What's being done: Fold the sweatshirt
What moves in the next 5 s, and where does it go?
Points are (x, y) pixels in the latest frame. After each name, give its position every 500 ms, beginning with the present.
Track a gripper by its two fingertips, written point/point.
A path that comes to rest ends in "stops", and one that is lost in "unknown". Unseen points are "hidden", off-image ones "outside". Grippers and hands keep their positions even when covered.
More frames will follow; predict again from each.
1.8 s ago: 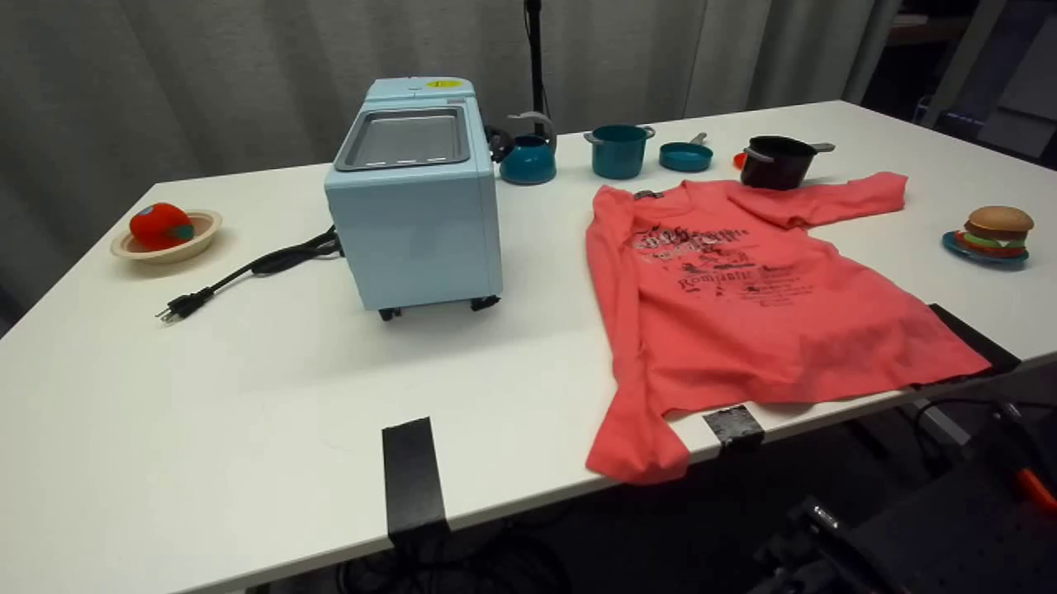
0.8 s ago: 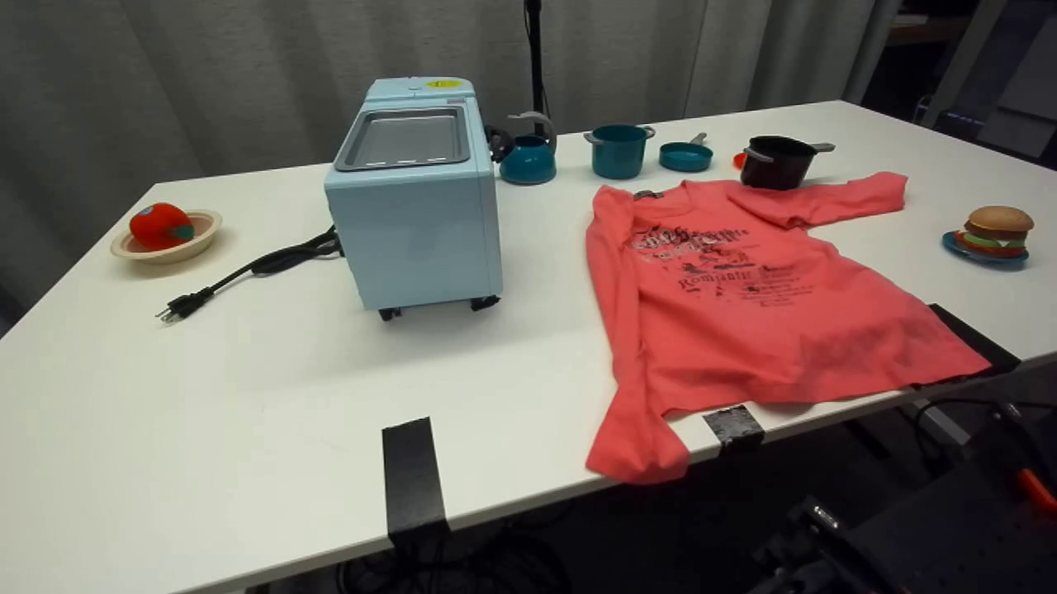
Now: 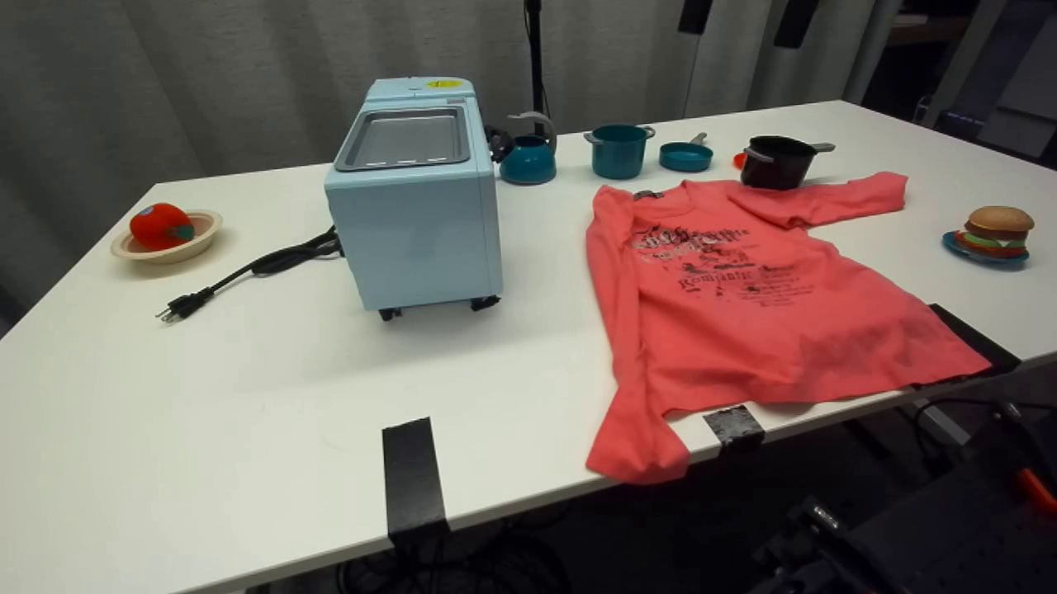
gripper: (786, 46)/(697, 35) (762, 80)/(675, 70) (737, 120)/(654, 121) (683, 211)/(606, 231) (669, 305)/(598, 341) (674, 318)/(605, 357) (676, 344)/(612, 386) (676, 365)/(615, 411) (677, 368)/(622, 419) (679, 368)/(623, 419) (661, 353)/(606, 402)

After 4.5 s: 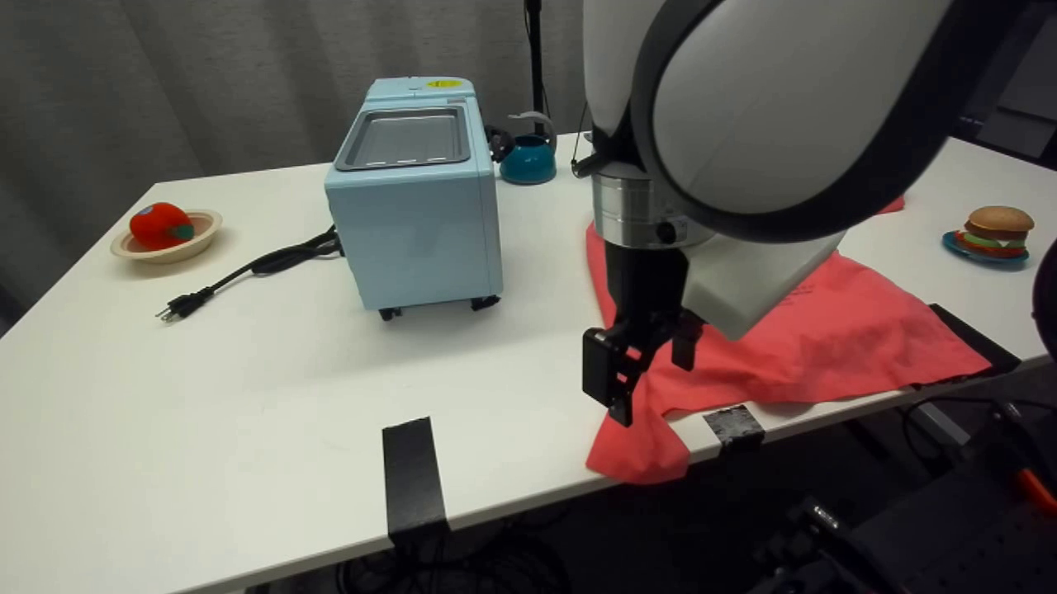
gripper: (679, 368)/(623, 419) (659, 351)/(603, 399) (653, 336)/(598, 383) (658, 325)/(598, 369) (686, 338)/(626, 385) (691, 325)/(635, 376) (678, 326)/(622, 378) (639, 355)/(583, 403) (616, 396)/(566, 434) (588, 417)/(572, 428) (579, 383)/(579, 383)

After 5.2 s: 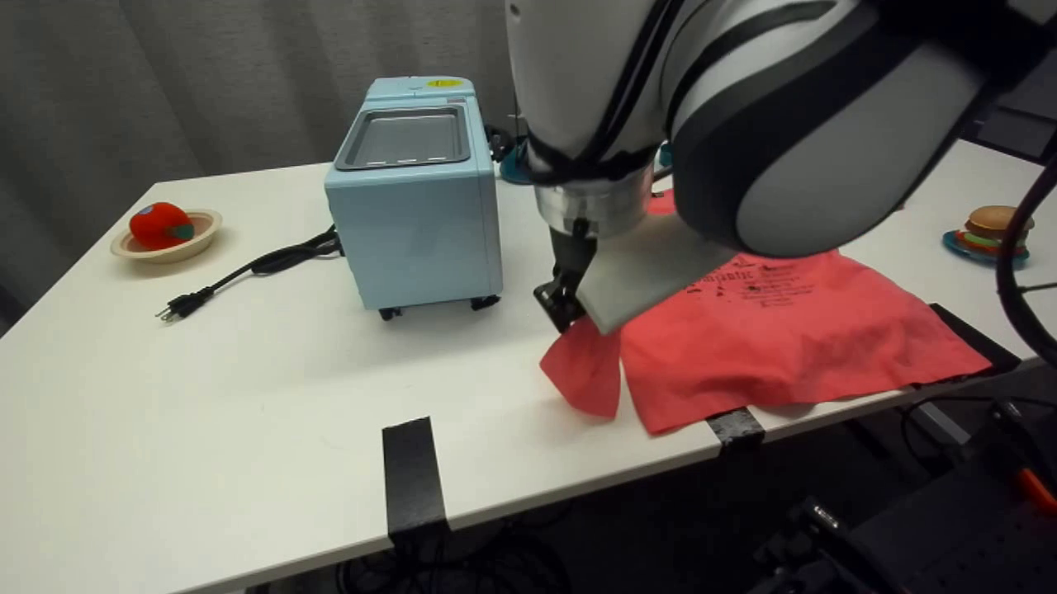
gripper: (594, 320)/(594, 320) (652, 197)/(652, 197) (691, 144)/(691, 144) (753, 96)/(753, 96) (811, 89)/(788, 99) (825, 88)/(761, 113) (817, 104)/(744, 127) (825, 126)/(752, 148) (826, 128)/(753, 150) (836, 83)/(762, 102) (858, 87)/(786, 96)

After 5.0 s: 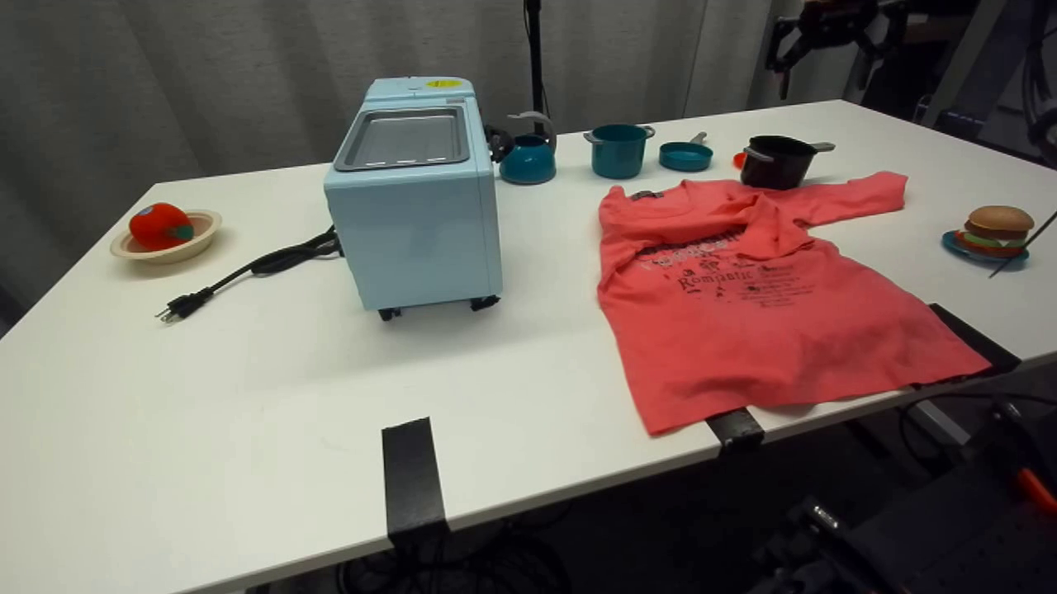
gripper: (858, 87)/(786, 96) (852, 164)/(786, 167) (857, 165)/(795, 166) (870, 174)/(809, 174) (882, 196)/(823, 193) (858, 213)/(819, 210) (833, 206)/(826, 206) (824, 185)/(817, 185) (795, 142)/(789, 142) (746, 142)/(739, 142) (738, 144)/(707, 150)

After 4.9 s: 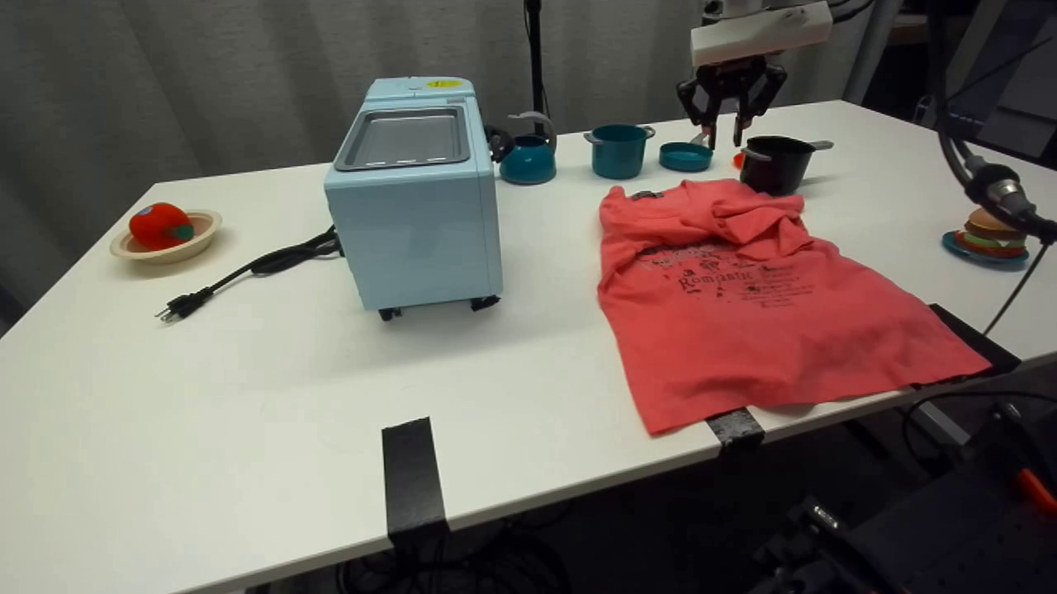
gripper: (735, 143)/(714, 146) (749, 134)/(693, 146) (767, 135)/(704, 146) (779, 166)/(713, 176) (743, 211)/(677, 221) (706, 260)/(641, 274) (690, 315)/(625, 334) (680, 348)/(616, 372) (673, 349)/(618, 371) (665, 353)/(637, 364) (656, 355)/(655, 355)

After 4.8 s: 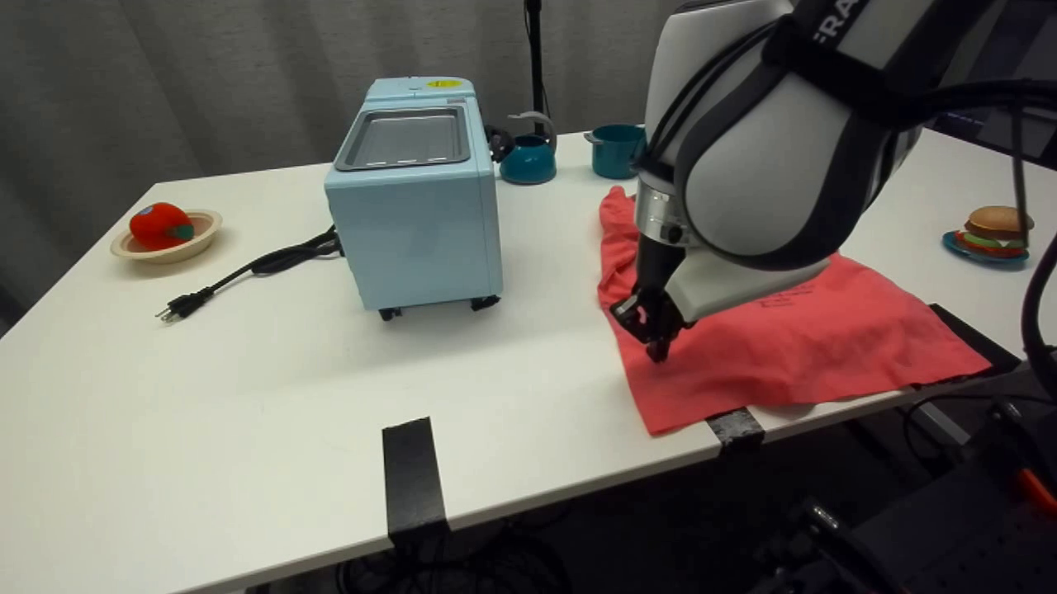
coral red sweatshirt: (763, 305) (763, 305) (763, 305) (763, 306) (761, 308) (760, 310) (755, 314) (751, 313) (753, 309) (752, 296) (737, 272)
gripper: (657, 356)/(651, 358) (662, 352)/(650, 356) (678, 340)/(629, 357) (684, 335)/(622, 357) (681, 343)/(620, 366) (664, 368)/(607, 392) (643, 380)/(618, 390) (628, 373)/(628, 373) (647, 328)/(647, 328) (642, 255)/(642, 255) (636, 169)/(636, 169)

